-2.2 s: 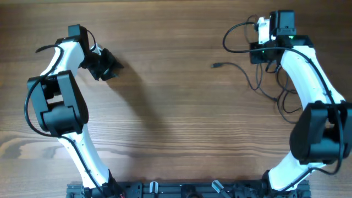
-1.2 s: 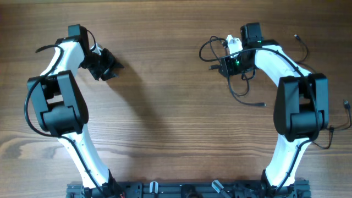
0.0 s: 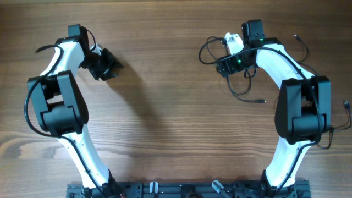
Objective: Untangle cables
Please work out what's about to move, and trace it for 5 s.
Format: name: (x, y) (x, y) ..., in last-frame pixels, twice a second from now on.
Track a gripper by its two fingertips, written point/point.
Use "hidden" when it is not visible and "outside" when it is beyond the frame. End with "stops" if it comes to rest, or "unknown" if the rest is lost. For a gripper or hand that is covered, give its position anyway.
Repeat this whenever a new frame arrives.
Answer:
short black cable: (233, 73) (233, 73) (234, 73) (238, 73) (252, 75) (262, 68) (261, 64) stops
robot's left gripper: (117, 75)/(123, 68) (117, 75)/(123, 68) (117, 75)/(123, 68) (117, 75)/(123, 68) (117, 75)/(123, 67) (117, 75)/(123, 67) (117, 75)/(123, 67) (118, 72)/(126, 64) (129, 70)/(144, 64) (126, 70)/(149, 63) (126, 70)/(148, 63)
robot's right gripper: (217, 70)/(236, 62) (220, 70)/(235, 62) (219, 69)/(235, 60) (227, 65)/(227, 65) (259, 56)/(259, 56) (264, 56)/(280, 52) (241, 55)/(266, 52) (231, 60)/(254, 65) (218, 72)/(239, 78) (214, 72)/(235, 77) (212, 61)/(233, 65)

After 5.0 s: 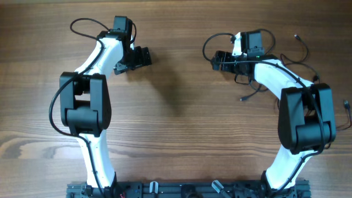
robot's right gripper: (212, 61)/(233, 65) (212, 61)/(233, 64) (212, 60)/(233, 64) (219, 37)/(242, 40) (241, 23)/(271, 19) (245, 41)/(275, 39) (253, 69)/(287, 60) (256, 92)/(290, 83) (255, 100)/(287, 92) (244, 104)/(272, 100) (244, 104)/(272, 100)

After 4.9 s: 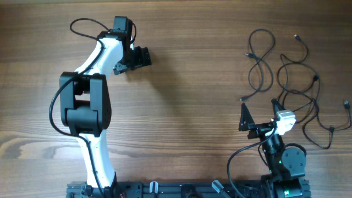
robot's left gripper: (126, 70)/(148, 64) (126, 70)/(148, 64) (126, 70)/(148, 64) (117, 49)/(142, 42) (104, 34)/(133, 26) (111, 54)/(137, 47) (114, 95)/(137, 88) (110, 106)/(132, 99) (109, 111)/(132, 105) (108, 118)/(130, 111) (106, 128)/(129, 121)

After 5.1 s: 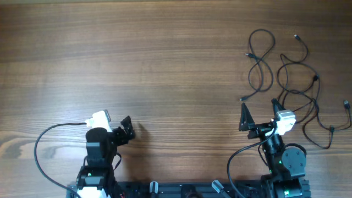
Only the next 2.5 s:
robot's left gripper: (105, 125)/(128, 118) (97, 110)/(123, 107) (93, 106)/(120, 104) stops

